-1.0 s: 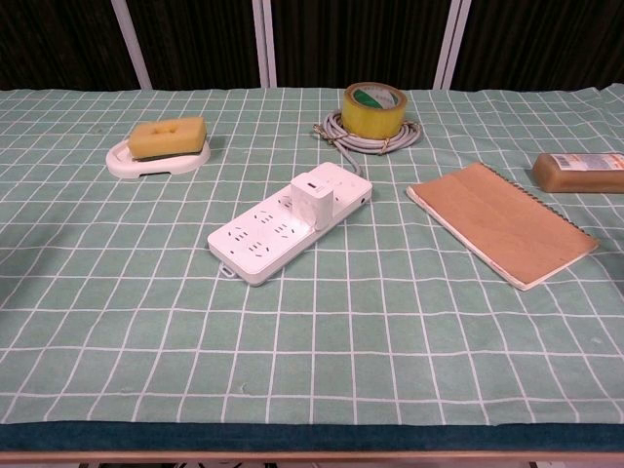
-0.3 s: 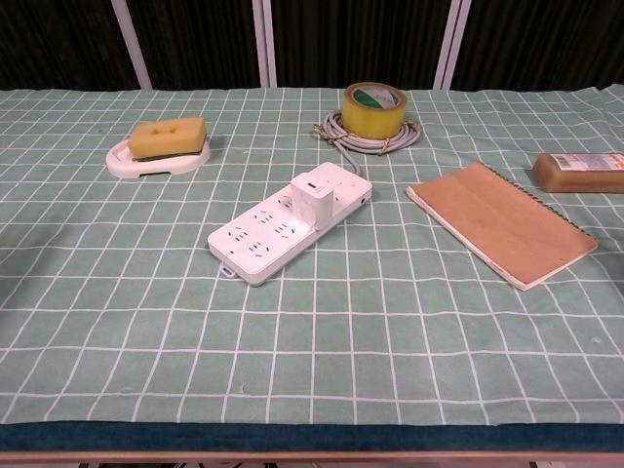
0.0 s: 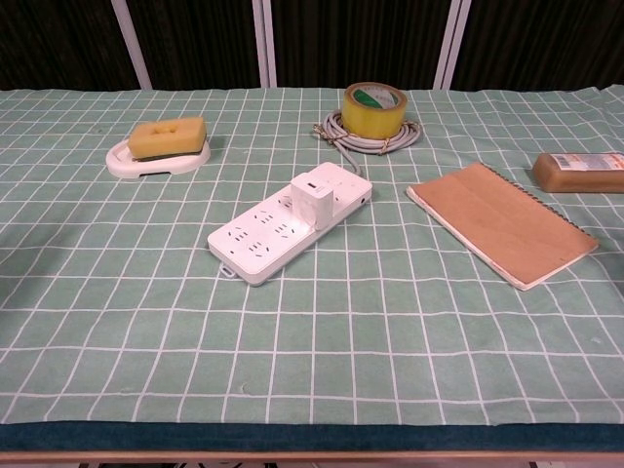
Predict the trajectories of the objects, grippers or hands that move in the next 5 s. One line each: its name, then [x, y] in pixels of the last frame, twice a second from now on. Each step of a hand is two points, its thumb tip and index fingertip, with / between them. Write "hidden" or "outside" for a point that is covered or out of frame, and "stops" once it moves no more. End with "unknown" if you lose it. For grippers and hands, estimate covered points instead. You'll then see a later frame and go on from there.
white charger plug: [312, 201] [312, 201] [312, 201] [312, 201] [312, 201] [313, 201] [316, 201] [320, 200] [323, 199] stops
white power strip: [290, 222] [290, 222] [290, 222] [290, 222] [290, 222] [291, 222] [293, 222] [297, 221] [301, 220] stops
left robot hand: outside outside [97, 178]/[162, 128] [169, 216]/[219, 190] [212, 249]/[254, 234] [227, 258]/[265, 246] [233, 260]/[267, 252] [237, 262]/[269, 255] [241, 262]/[270, 259] stops
right robot hand: outside outside outside outside outside [520, 123]/[507, 0] [485, 144]/[433, 12] [430, 176]/[357, 67] [383, 205]/[315, 120] [358, 225]/[298, 154] [351, 236]/[301, 176]

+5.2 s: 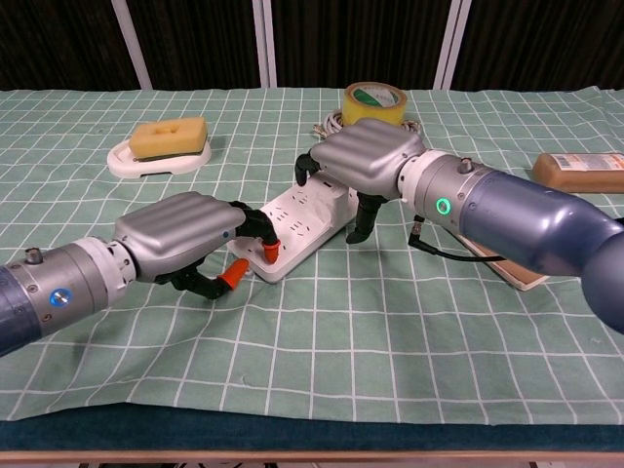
white charger plug: [328, 199] [327, 199] [326, 199] [325, 199] [326, 199] [327, 195] [329, 178] [329, 133] [377, 87] [456, 123] [527, 202]
left robot hand: [247, 261]/[272, 261] [248, 262]/[273, 262] [249, 262]/[273, 262] [249, 263]/[273, 263] [250, 263]/[274, 263] [251, 265]/[275, 265] [252, 268]/[276, 268] [247, 264]/[273, 263] [216, 173]/[241, 135] [92, 150]/[112, 79] outside
right robot hand: [348, 240]/[301, 183] [339, 235]/[302, 190] [332, 230]/[304, 197] [329, 231]/[305, 202] [330, 230]/[306, 200] [332, 225]/[308, 193] [333, 209]/[308, 176] [331, 167]/[307, 130] [375, 125]/[348, 79] [456, 159]/[423, 105] [516, 173]/[482, 88]

